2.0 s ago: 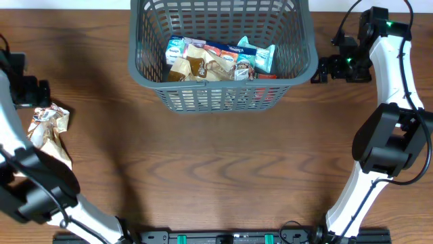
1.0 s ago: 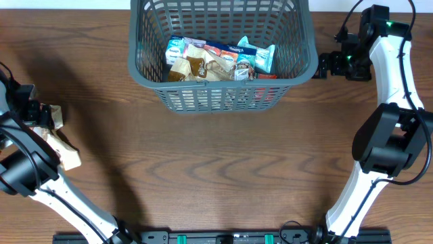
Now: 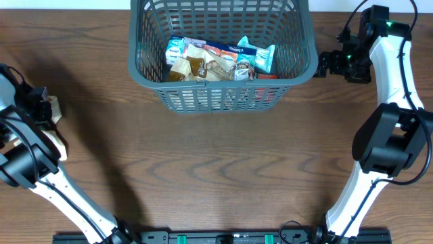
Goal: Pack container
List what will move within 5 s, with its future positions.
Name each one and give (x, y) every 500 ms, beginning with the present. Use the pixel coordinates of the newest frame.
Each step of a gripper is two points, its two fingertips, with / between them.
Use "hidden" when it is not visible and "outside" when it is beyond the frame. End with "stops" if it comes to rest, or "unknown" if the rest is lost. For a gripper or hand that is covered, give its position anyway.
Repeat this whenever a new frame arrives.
beige and brown snack pouch: (45, 129) (63, 82) (135, 26) (238, 20) (261, 29) (255, 39) (248, 49) stops
robot's left gripper: (45, 129)/(48, 128) (39, 83)/(42, 83) outside (233, 13)/(234, 17) (250, 26)/(251, 29) (237, 37)/(239, 40) (229, 25)/(242, 52) outside/(222, 30) (47, 28)/(101, 34) (50, 92)/(100, 90) (91, 132)/(131, 132)
robot's right gripper: (317, 75)/(346, 81) (317, 74)/(346, 80) (317, 74)/(346, 80) (317, 75)/(346, 80) (317, 77)/(346, 81) (317, 78)/(346, 81) (317, 78)/(345, 82) (317, 74)/(346, 78) (346, 23)/(385, 23) (345, 57)/(384, 59) (322, 101)/(364, 99)

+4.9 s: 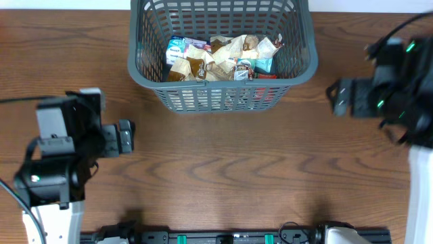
robot's left gripper: (86, 126)/(127, 125) (96, 140)/(135, 139) (98, 140)/(136, 138) (99, 140)/(136, 138) (99, 141)/(136, 138) (99, 141)/(136, 138) (99, 140)/(136, 138) (99, 140)/(136, 138) (99, 141)/(136, 138) (99, 140)/(136, 138) (95, 140)/(134, 139)
robot's right gripper: (332, 89)/(375, 89) (303, 142)/(340, 139) (303, 147)/(339, 145) (304, 146)/(340, 144) (306, 142)/(342, 140) (310, 133)/(347, 133) (304, 137)/(340, 135) stops

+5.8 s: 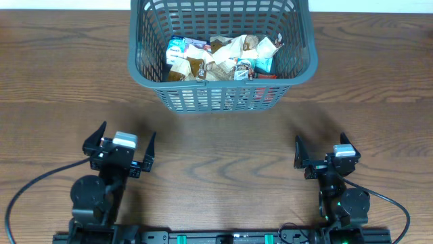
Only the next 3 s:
robot's left gripper: (107, 122)/(148, 132) (113, 131)/(151, 140) (115, 135)/(153, 141) stops

